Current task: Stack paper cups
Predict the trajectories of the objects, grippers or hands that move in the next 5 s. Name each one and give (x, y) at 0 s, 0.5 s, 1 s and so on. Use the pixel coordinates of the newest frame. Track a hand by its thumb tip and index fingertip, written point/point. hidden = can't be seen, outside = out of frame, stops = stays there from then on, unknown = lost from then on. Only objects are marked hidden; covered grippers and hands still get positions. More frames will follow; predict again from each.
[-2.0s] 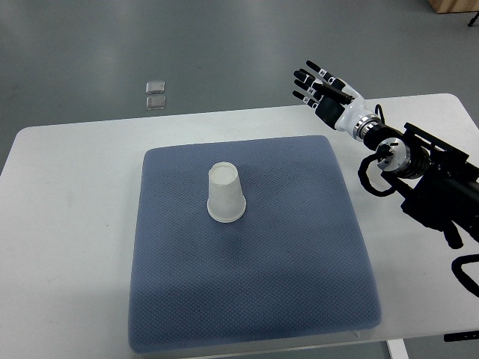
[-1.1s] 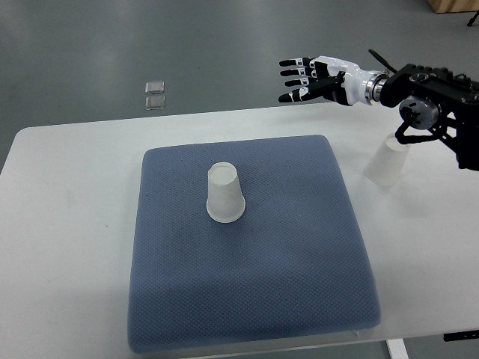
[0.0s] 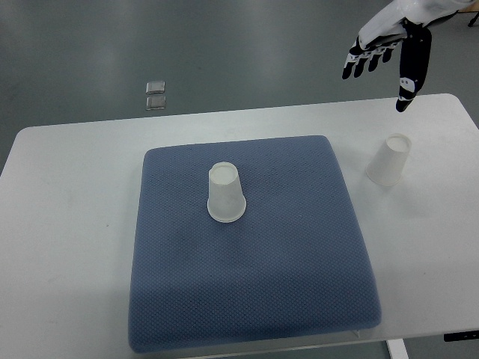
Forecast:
white paper cup: (388, 160) (388, 160) (388, 160) (388, 160) (388, 160) (388, 160) (388, 160) (388, 160) (388, 160) (396, 107) (404, 54)
black and white robot hand: (400, 111)/(344, 78) (421, 107)/(372, 74) (418, 129)/(385, 93) (407, 146)/(379, 111) (401, 157)/(378, 122) (401, 166)/(381, 131) (400, 168)/(381, 133) (400, 168)/(383, 135) (397, 165)/(384, 140) (408, 110)/(389, 83) (419, 55)/(394, 26)

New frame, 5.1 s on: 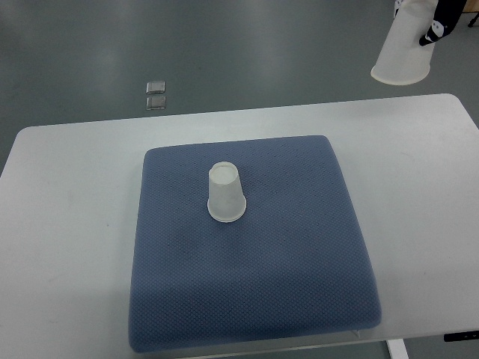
white paper cup: (406, 43) (282, 63) (207, 106) (211, 115) (215, 129) (225, 141) (227, 147) (228, 149) (229, 153) (230, 158) (231, 164)
black and white robot hand: (421, 43)/(395, 14) (296, 63)/(270, 25) (217, 107)/(188, 67) (221, 116)/(197, 77) (225, 131)/(205, 93) (234, 143)/(217, 106) (237, 149)/(221, 112) (238, 151)/(222, 115) (239, 157)/(223, 120) (240, 161)/(224, 127) (242, 168)/(225, 136)

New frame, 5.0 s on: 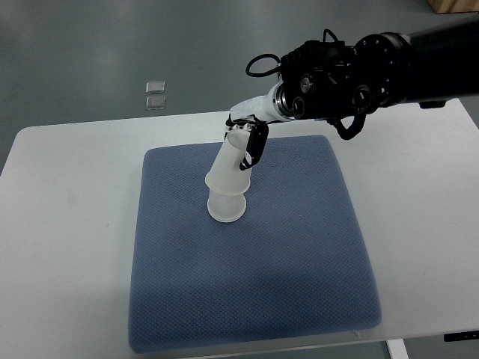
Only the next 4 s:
white paper cup: (231, 164) (229, 163) (224, 163) (223, 171) (225, 184) stops
black and white robot hand: (242, 168)/(225, 136) (245, 168)/(223, 140) (237, 168)/(215, 140) (233, 172)/(211, 143) (235, 176)/(212, 149) (226, 146)/(210, 114) (233, 101)/(223, 70) (304, 43)/(292, 38) (350, 54)/(338, 43)

